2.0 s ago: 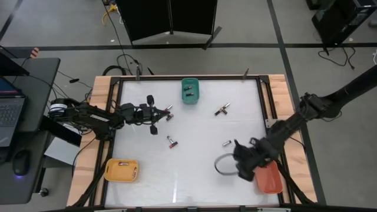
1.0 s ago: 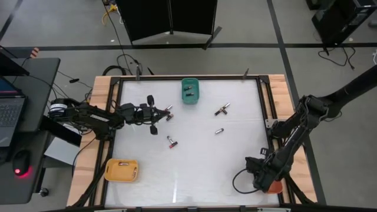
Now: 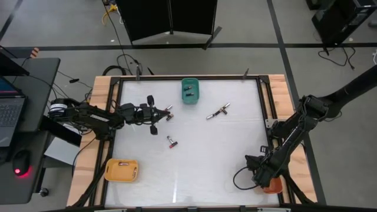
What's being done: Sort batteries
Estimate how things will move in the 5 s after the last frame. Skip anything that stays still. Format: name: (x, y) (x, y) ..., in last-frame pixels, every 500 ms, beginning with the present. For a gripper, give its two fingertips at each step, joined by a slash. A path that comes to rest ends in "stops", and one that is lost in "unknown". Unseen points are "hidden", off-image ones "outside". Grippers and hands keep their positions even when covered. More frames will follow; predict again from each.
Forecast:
silver battery: (210, 117) (206, 110) (203, 104) (201, 101) (200, 101) hidden hidden hidden (200, 101) stops
robot's right gripper: (261, 170)/(261, 166) (263, 172)/(264, 167) (246, 156)/(248, 153) (223, 128)/(224, 125) (219, 119)/(219, 114) (216, 117)/(215, 112) (215, 116)/(215, 114) (212, 112)/(212, 112) (208, 100)/(208, 95) (204, 98)/(204, 93) (207, 101)/(206, 96)

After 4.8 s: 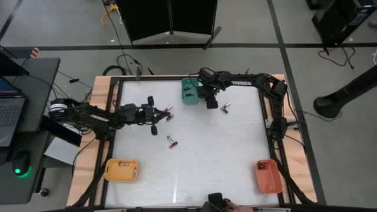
robot's left gripper: (170, 113)/(170, 114) (170, 113)/(170, 114) (170, 113)/(170, 113) (170, 115)/(170, 115) (173, 114)/(173, 116) (175, 108)/(175, 114) (175, 110)/(176, 115) (176, 111)/(176, 116) (176, 113)/(177, 117) (166, 107)/(168, 110) (167, 104)/(170, 110)
robot's right gripper: (206, 100)/(205, 95) (208, 103)/(208, 99) (209, 106)/(209, 104) (195, 118)/(195, 117) (181, 117)/(182, 115) (190, 92)/(191, 90) (193, 91)/(194, 89) (194, 91)/(195, 88) (193, 88)/(193, 87) (204, 105)/(204, 105) (206, 111)/(206, 111)

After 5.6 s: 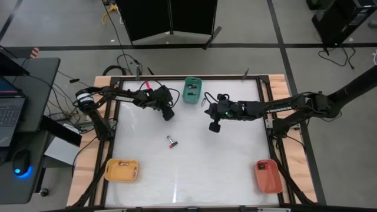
robot's left gripper: (167, 105)/(170, 109) (168, 105)/(169, 106) (168, 104)/(169, 106) (154, 129)/(154, 131) (138, 157)/(138, 159) (127, 167)/(127, 169) (126, 171)/(126, 173) (124, 172)/(125, 175) (122, 172)/(123, 175) (122, 168)/(122, 170) (122, 166)/(124, 173)
robot's right gripper: (205, 112)/(205, 112) (202, 113)/(202, 112) (200, 112)/(200, 112) (190, 119)/(190, 119) stops

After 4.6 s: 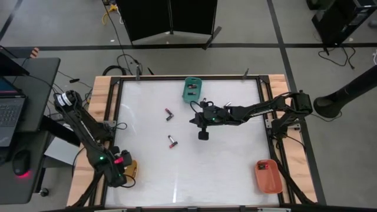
robot's left gripper: (123, 168)/(123, 170) (122, 165)/(124, 174) (119, 169)/(120, 170) (137, 154)/(137, 154) (156, 145)/(156, 145) (166, 132)/(166, 132) (180, 118)/(180, 118) (182, 116)/(182, 116) stops
robot's right gripper: (190, 122)/(190, 122) (190, 122)/(190, 122) (190, 122)/(190, 122) (193, 128)/(193, 127) (197, 132)/(197, 132) (199, 135)/(199, 135) (208, 121)/(208, 121) (206, 111)/(208, 109) (201, 105)/(205, 98) stops

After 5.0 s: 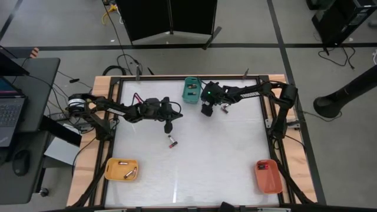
robot's left gripper: (183, 115)/(183, 115) (183, 116)/(183, 117) (183, 116)/(183, 117) (183, 116)/(183, 116) (183, 117)/(183, 117) (183, 117)/(183, 117) (183, 114)/(183, 114) (182, 117)/(182, 118) (189, 119)/(187, 126) (193, 122)/(192, 128) (192, 123)/(192, 125)
robot's right gripper: (202, 106)/(206, 97) (203, 106)/(205, 100) (205, 101)/(207, 96) (202, 97)/(203, 92) (204, 99)/(205, 95) (208, 104)/(208, 102) (205, 116)/(205, 114) (191, 122)/(191, 120) stops

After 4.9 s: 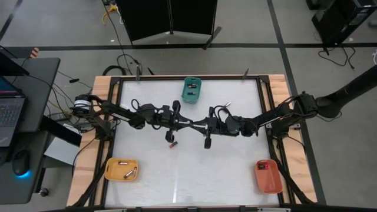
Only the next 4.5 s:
robot's left gripper: (192, 123)/(192, 125) (193, 122)/(193, 125) (191, 122)/(190, 125) (164, 143)/(164, 145) (134, 162)/(134, 165) (127, 166)/(127, 168) (126, 167)/(126, 169) (125, 167)/(125, 170) (127, 169)/(127, 175) (137, 167)/(137, 170)
robot's right gripper: (190, 125)/(191, 122) (191, 123)/(192, 117) (192, 124)/(193, 116) (196, 120)/(196, 120) stops

